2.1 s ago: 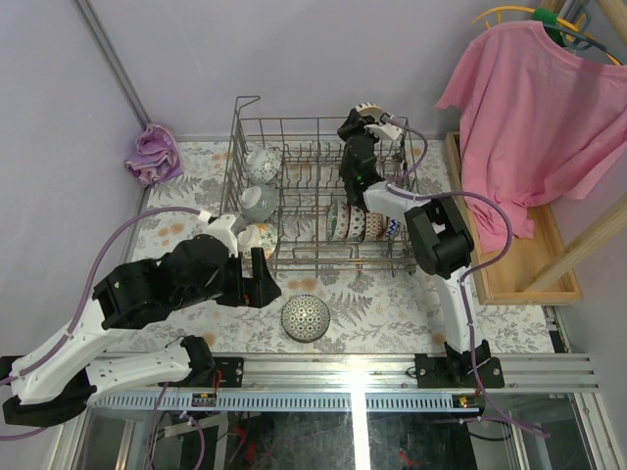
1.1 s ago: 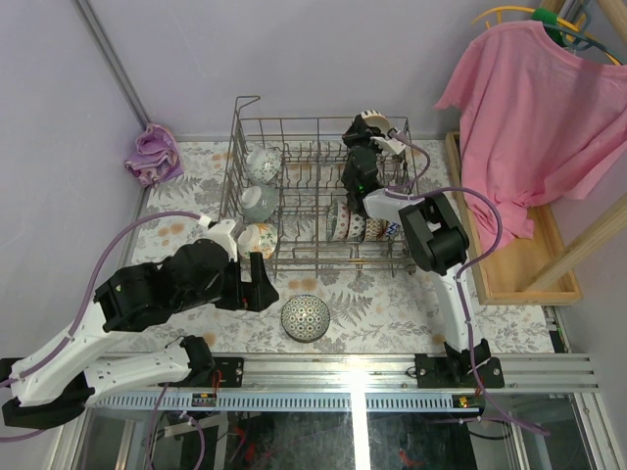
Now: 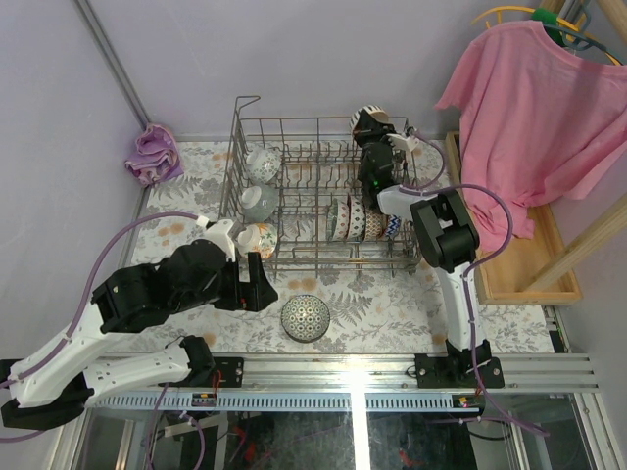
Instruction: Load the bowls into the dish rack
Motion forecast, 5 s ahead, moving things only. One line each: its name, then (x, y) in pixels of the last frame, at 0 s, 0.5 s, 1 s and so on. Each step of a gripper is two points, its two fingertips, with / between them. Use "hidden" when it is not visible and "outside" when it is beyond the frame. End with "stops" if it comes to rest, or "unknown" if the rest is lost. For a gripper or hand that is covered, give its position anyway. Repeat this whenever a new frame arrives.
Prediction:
white bowl with dark stripes: (369, 121) (374, 129) (373, 137) (370, 142) hidden (367, 144) stops
left gripper: (278, 297)/(270, 292) (277, 297)/(270, 292) (276, 298)/(268, 293) (275, 296)/(267, 292) (274, 292)/(266, 288) (271, 283)/(264, 280) (273, 280)/(265, 277) (275, 276)/(267, 274) (276, 275)/(268, 273) (275, 278)/(267, 275) (265, 279)/(259, 276)
right gripper: (362, 110)/(370, 118) (366, 118)/(374, 126) (366, 125)/(376, 131) (361, 123)/(376, 128) (359, 113)/(376, 122) (373, 100)/(386, 127) (377, 146)/(394, 169) (382, 193)/(403, 210) (381, 194)/(402, 211) (373, 134)/(388, 155) (365, 117)/(374, 134)

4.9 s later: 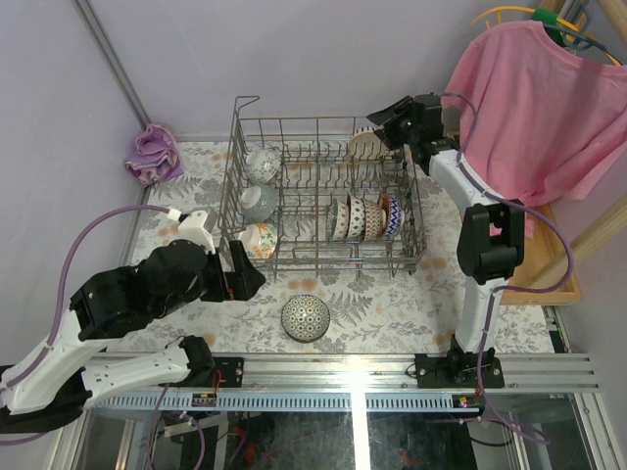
left gripper: (265, 279)/(259, 276) (265, 280)/(258, 277) (265, 280)/(258, 277) (267, 280)/(260, 277) (270, 279)/(262, 276) (272, 278)/(265, 275) (274, 277)/(266, 274) (274, 277)/(266, 274) (274, 277)/(266, 274) (275, 277)/(268, 274) (286, 283)/(278, 280)
right gripper: (366, 117)/(375, 133) (360, 121)/(370, 139) (353, 125)/(365, 145) (352, 130)/(365, 150) (356, 132)/(367, 150) (360, 132)/(370, 150) (363, 132)/(372, 150) (363, 133)/(371, 149) (363, 133)/(372, 149) (366, 128)/(376, 147) (376, 108)/(388, 130)

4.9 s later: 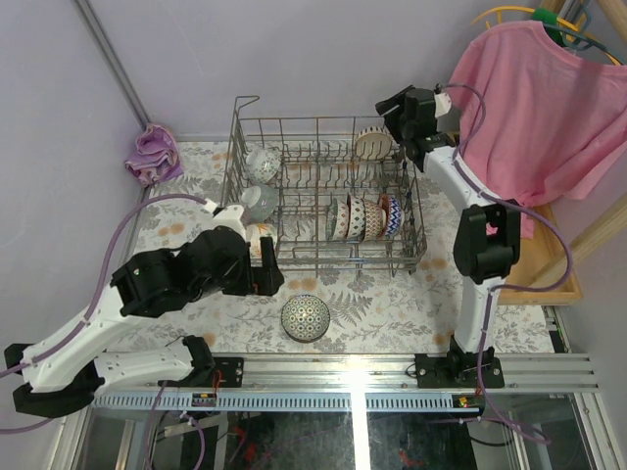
black-and-white dotted bowl: (305, 317) (305, 317) (305, 317) (305, 317) (303, 320) (312, 302) (329, 269) (368, 190) (360, 145) (350, 128) (331, 116)
left gripper: (284, 280)/(276, 277) (302, 305)/(291, 297) (319, 330)/(306, 316) (335, 351)/(319, 333) (332, 340)/(319, 329) (332, 317)/(323, 309) (341, 279)/(334, 274) (384, 182)/(373, 187) (373, 132)/(365, 140) (355, 118)/(349, 122) (335, 109)/(330, 116)
right gripper: (375, 105)/(387, 126) (385, 133)/(397, 154) (395, 162)/(408, 183) (404, 187)/(417, 208) (403, 191)/(417, 212) (403, 194)/(417, 214) (406, 196)/(420, 217) (423, 200)/(436, 226) (437, 221)/(450, 251) (433, 234)/(448, 264) (422, 239)/(437, 263)

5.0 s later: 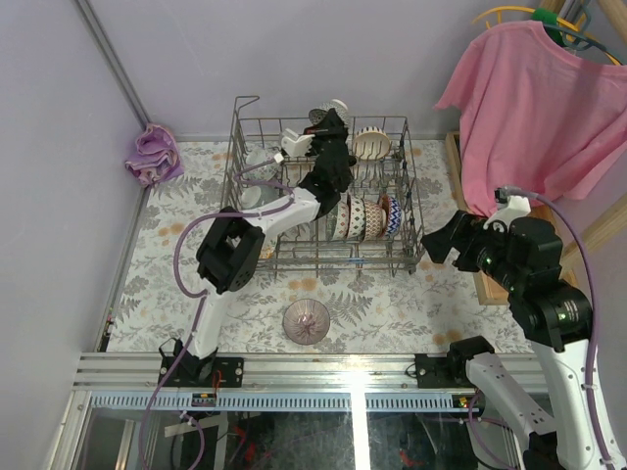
black-and-white dotted bowl: (329, 116) (323, 125) (327, 125) (325, 131) (320, 141) stops
left gripper: (333, 109)/(328, 116) (325, 118)/(321, 126) (327, 118)/(323, 126) (324, 124)/(321, 132) (318, 131)/(317, 141) (316, 121)/(322, 144) (329, 94)/(326, 120) (331, 97)/(318, 117) (304, 166)/(291, 180) (294, 204)/(280, 213) (290, 216)/(276, 224)
right gripper: (421, 239)/(436, 262) (414, 242)/(429, 263) (408, 244)/(424, 263) (404, 244)/(421, 261) (402, 243)/(419, 259) (402, 243)/(419, 260) (404, 244)/(421, 263) (402, 247)/(422, 266) (400, 249)/(421, 267) (395, 250)/(415, 265) (392, 259)/(412, 273)

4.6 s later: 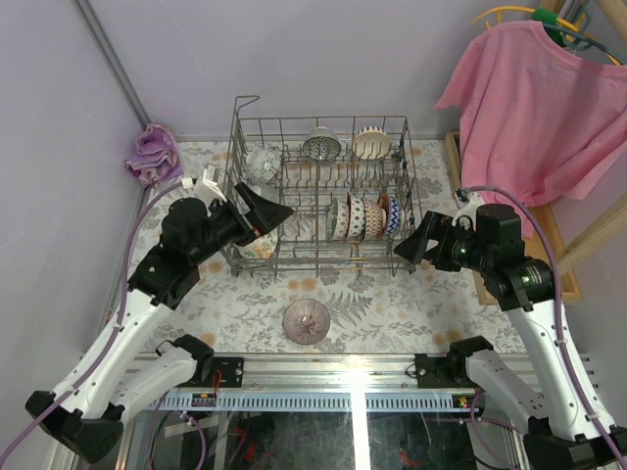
pink ribbed bowl: (306, 321) (306, 321) (306, 321) (306, 321) (306, 321) (306, 321) (306, 321) (306, 321) (305, 322) (301, 324) (299, 282)
left gripper: (293, 211)/(279, 219) (289, 219)/(275, 226) (284, 226)/(272, 233) (278, 228)/(265, 235) (264, 223)/(252, 233) (249, 225)/(238, 236) (239, 231)/(228, 242) (235, 235)/(225, 245) (233, 237)/(224, 247) (234, 236)/(224, 246) (229, 237)/(219, 247)
right gripper: (394, 250)/(413, 264) (391, 263)/(412, 276) (389, 276)/(411, 287) (375, 298)/(395, 304) (347, 305)/(366, 328) (318, 305)/(337, 338) (301, 312)/(319, 333) (295, 312)/(313, 329) (294, 314)/(310, 328) (303, 318)/(315, 332) (307, 275)/(319, 288)

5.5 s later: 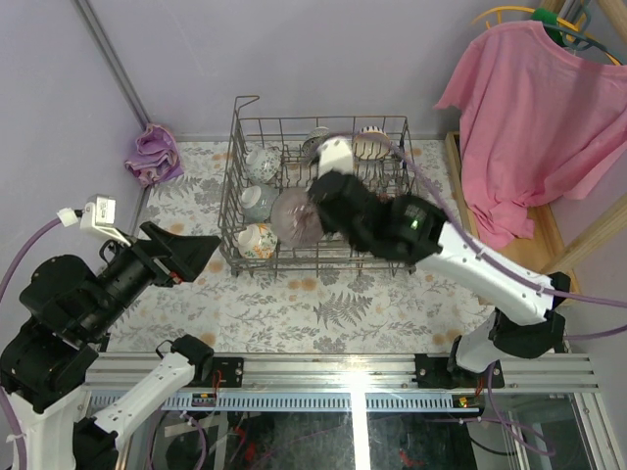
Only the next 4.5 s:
pink ribbed bowl: (299, 217) (311, 176) hidden (304, 186) (300, 190) (325, 177) (336, 174) (342, 174) (334, 178) (322, 179)
left gripper: (220, 239)/(212, 250) (226, 247)/(217, 256) (230, 247)/(220, 256) (230, 244)/(221, 254) (229, 242)/(221, 252) (233, 242)/(224, 251) (240, 238)/(231, 247) (248, 232)/(239, 242) (251, 227)/(242, 237) (251, 223)/(242, 234)
right gripper: (312, 210)/(323, 221) (318, 175)/(329, 185) (287, 181)/(298, 187) (304, 179)/(301, 189) (303, 181)/(295, 191) (328, 165)/(319, 177) (338, 162)/(328, 173) (344, 162)/(333, 173) (336, 167)/(325, 177) (326, 168)/(315, 178)

